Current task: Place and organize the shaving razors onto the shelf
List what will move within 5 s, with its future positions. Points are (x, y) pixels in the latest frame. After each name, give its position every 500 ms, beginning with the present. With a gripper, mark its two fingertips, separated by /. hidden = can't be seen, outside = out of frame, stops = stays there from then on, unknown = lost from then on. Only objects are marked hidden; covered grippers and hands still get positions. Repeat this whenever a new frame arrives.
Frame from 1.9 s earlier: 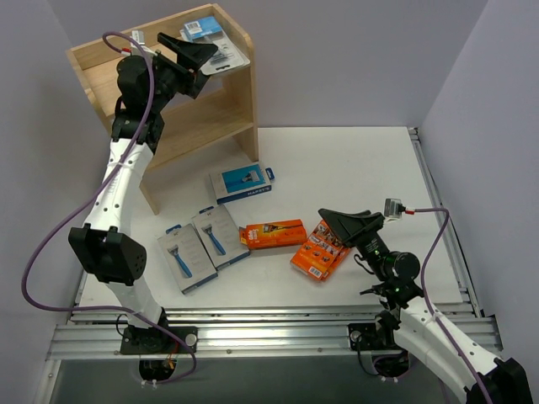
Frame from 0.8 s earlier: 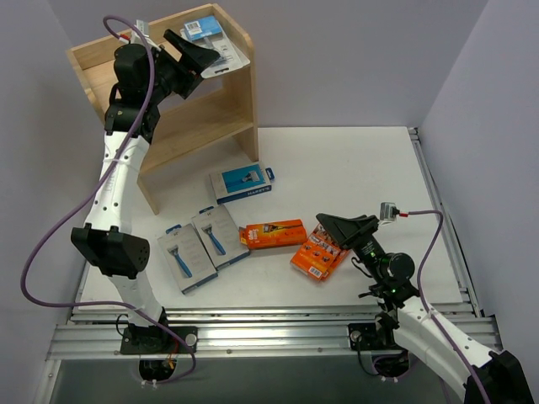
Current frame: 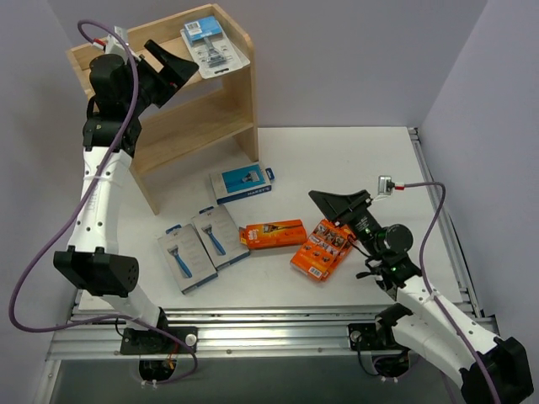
robot's left gripper: (177, 83)/(195, 65) (184, 108)/(189, 106) (170, 138)/(196, 134) (159, 183)/(191, 182) (149, 188)/(183, 185) (140, 192)/(175, 187) (143, 192)/(178, 188) (144, 192)/(179, 189) stops
robot's right gripper: (311, 191)/(313, 191) (289, 132)/(292, 132) (240, 95)/(245, 98) (208, 93)/(211, 95) (209, 83)/(212, 86) (214, 75)/(217, 79) (215, 71)/(217, 75) (219, 65)/(219, 66) (228, 59)/(228, 60) stops

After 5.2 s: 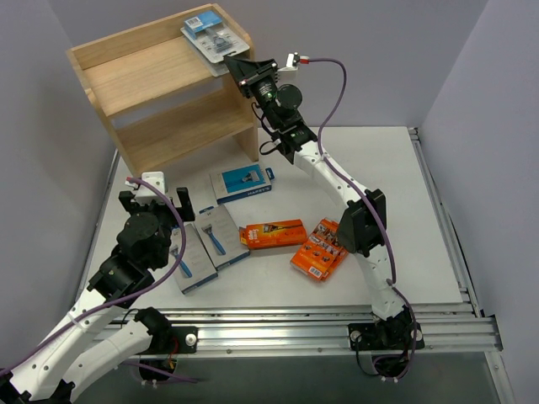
orange Gillette razor box: (274, 234) (274, 234) (274, 234) (274, 234) (274, 234) (274, 234) (274, 234) (274, 234) (274, 234) hidden (277, 215)
robot's left gripper: (149, 192)/(184, 190) (150, 192)/(185, 190) (150, 192)/(185, 190) (150, 192)/(185, 190) (149, 191)/(184, 189) (148, 191)/(183, 189) (150, 191)/(184, 191) (149, 190)/(182, 191) (141, 190)/(177, 190) stops
robot's right gripper: (226, 57)/(227, 58) (226, 56)/(227, 58) (226, 56)/(228, 64) (228, 57)/(230, 66) (236, 67)/(240, 78) (269, 106)/(276, 114) (272, 187)/(292, 186) (267, 240)/(290, 223) (266, 253)/(281, 226) (266, 250)/(276, 225) (269, 225)/(273, 219)

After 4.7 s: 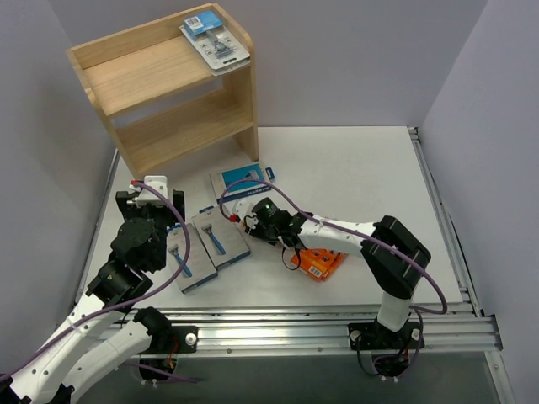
orange Gillette razor box: hidden (277, 215) (274, 234) (273, 250) (275, 252) (276, 253) (277, 252) (268, 241) (241, 212) (215, 184) (193, 137)
robot's left gripper: (138, 190)/(172, 190) (137, 190)/(174, 190) (184, 195)/(214, 214) (222, 214)/(237, 247) (243, 230)/(248, 260) (254, 235)/(256, 261) (257, 237)/(260, 256) (260, 243)/(262, 250) (245, 236)/(248, 243) (202, 202)/(207, 210) (180, 144)/(187, 153)
robot's right gripper: (267, 232)/(271, 224) (269, 215)/(273, 210) (267, 230)/(267, 225) (277, 255)/(274, 248) (281, 263)/(277, 256) (279, 259)/(276, 251) (279, 258)/(276, 250) (277, 256)/(275, 249) (281, 258)/(274, 232) (284, 240)/(289, 212) (285, 241)/(292, 213)

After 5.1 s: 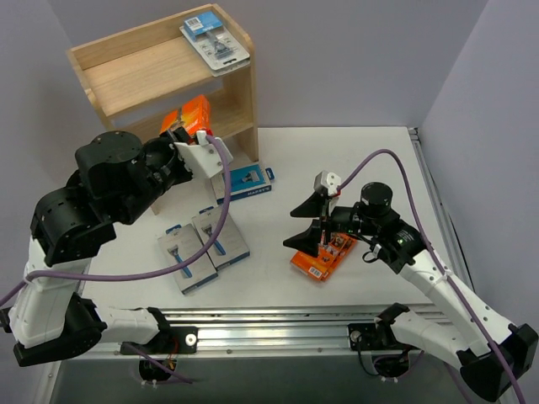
orange Gillette razor box: (187, 123) (148, 86) (143, 83) (139, 82) (138, 82) (139, 86) stops
robot's left gripper: (179, 134)/(186, 143) (153, 101)/(159, 109) (144, 100)/(149, 108) (138, 86)/(148, 100) (130, 81)/(151, 106) (122, 77)/(152, 104) (118, 77)/(155, 105) (75, 105)/(126, 111) (106, 205)/(138, 190) (121, 214)/(153, 203) (120, 213)/(152, 203)
robot's right gripper: (284, 241)/(290, 213) (281, 241)/(286, 215) (278, 242)/(283, 217) (277, 240)/(282, 217) (278, 241)/(282, 218) (278, 242)/(283, 219) (279, 242)/(283, 219) (255, 175)/(262, 160) (190, 99)/(204, 90) (178, 99)/(189, 97) (179, 112)/(189, 112)

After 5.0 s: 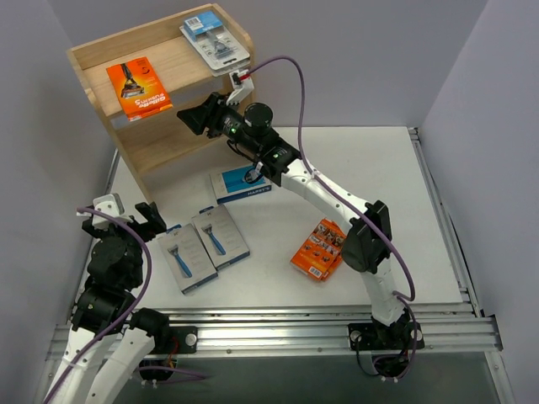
robot's left gripper: (120, 213)/(152, 203) (122, 213)/(155, 204) (125, 213)/(158, 204) (127, 212)/(160, 205) (131, 211)/(164, 205) (115, 167)/(157, 173) (144, 132)/(177, 160) (140, 129)/(177, 146) (122, 165)/(130, 156) (135, 166)/(137, 160) (126, 135)/(124, 129)
robot's right gripper: (179, 112)/(189, 112) (172, 91)/(181, 90) (164, 97)/(171, 97) (157, 97)/(164, 97) (163, 100)/(175, 101) (256, 80)/(262, 78) (278, 195)/(286, 183) (278, 217)/(284, 207) (283, 215)/(289, 206) (282, 215)/(288, 209) (282, 218)/(288, 212)

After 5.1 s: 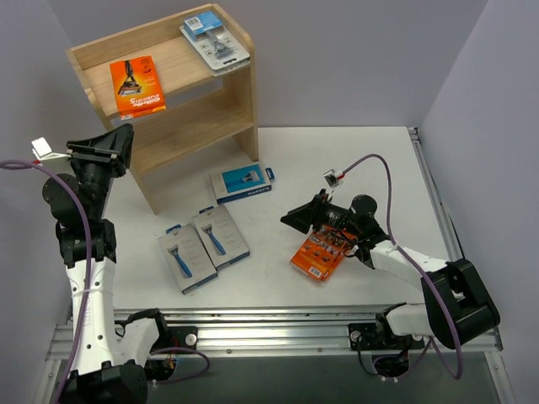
orange Gillette razor box: (137, 87) (137, 87) (137, 87) (137, 87) (137, 87) (137, 86) (124, 89) stops
robot's left gripper: (129, 130)/(127, 124) (135, 122)/(131, 114) (131, 124)/(128, 113) (131, 124)/(128, 112) (130, 119)/(128, 112) (127, 111)/(126, 110) (117, 115)/(117, 115) (114, 113)/(114, 113) stops
robot's right gripper: (282, 218)/(288, 213) (282, 220)/(288, 216) (282, 222)/(288, 218) (282, 222)/(288, 219) (282, 223)/(288, 220) (282, 223)/(288, 220) stops

